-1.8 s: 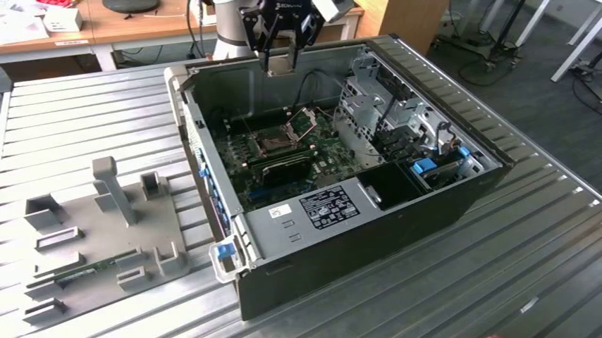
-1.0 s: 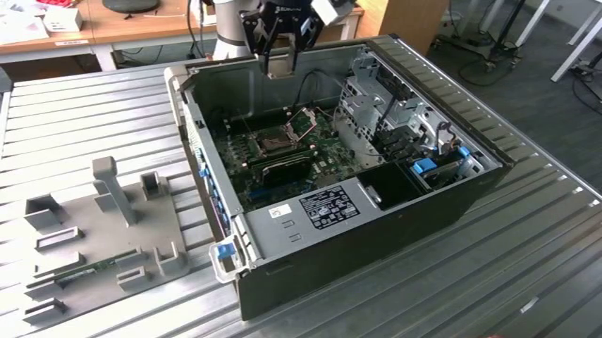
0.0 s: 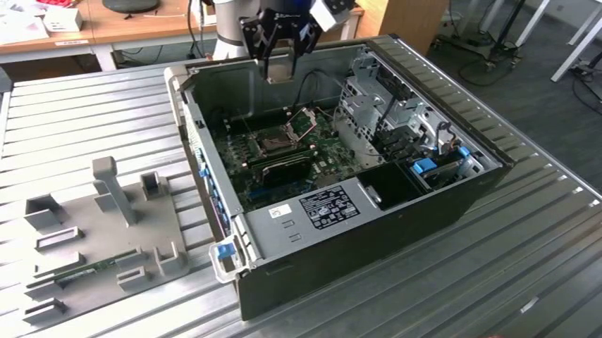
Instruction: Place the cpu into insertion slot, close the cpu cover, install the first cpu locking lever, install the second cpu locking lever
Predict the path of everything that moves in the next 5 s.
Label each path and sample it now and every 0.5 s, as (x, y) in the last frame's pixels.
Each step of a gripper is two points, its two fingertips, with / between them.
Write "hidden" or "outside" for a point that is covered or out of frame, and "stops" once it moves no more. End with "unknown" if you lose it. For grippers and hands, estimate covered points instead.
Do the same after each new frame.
silver CPU chip: (279, 73) (279, 76) (279, 77) (279, 78) (279, 79) (278, 82) (278, 83) (278, 83) (278, 84) (278, 87) (278, 89)
gripper: (288, 73)/(265, 77) (288, 75)/(265, 79) (288, 76)/(265, 80) (288, 76)/(265, 80) (288, 78)/(265, 82) (288, 80)/(265, 84) (288, 81)/(265, 86) (288, 81)/(265, 86) (287, 82)/(265, 87) stops

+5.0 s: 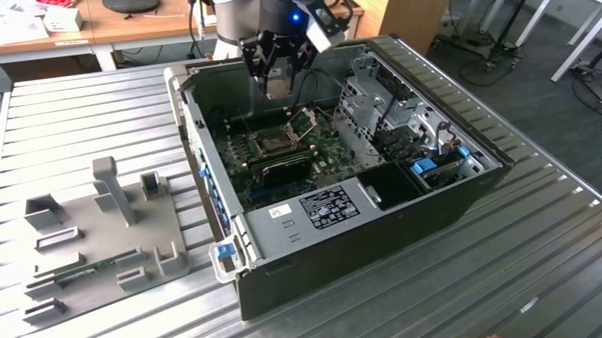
silver CPU chip: (278, 89) (278, 90) (278, 91) (278, 92) (277, 93) (277, 95) (277, 98) (277, 100) (277, 102) stops
gripper: (287, 87)/(265, 91) (287, 88)/(265, 93) (287, 89)/(265, 94) (287, 90)/(265, 94) (287, 91)/(265, 96) (287, 93)/(265, 98) (287, 96)/(265, 100) (287, 97)/(265, 102) (287, 99)/(265, 104) stops

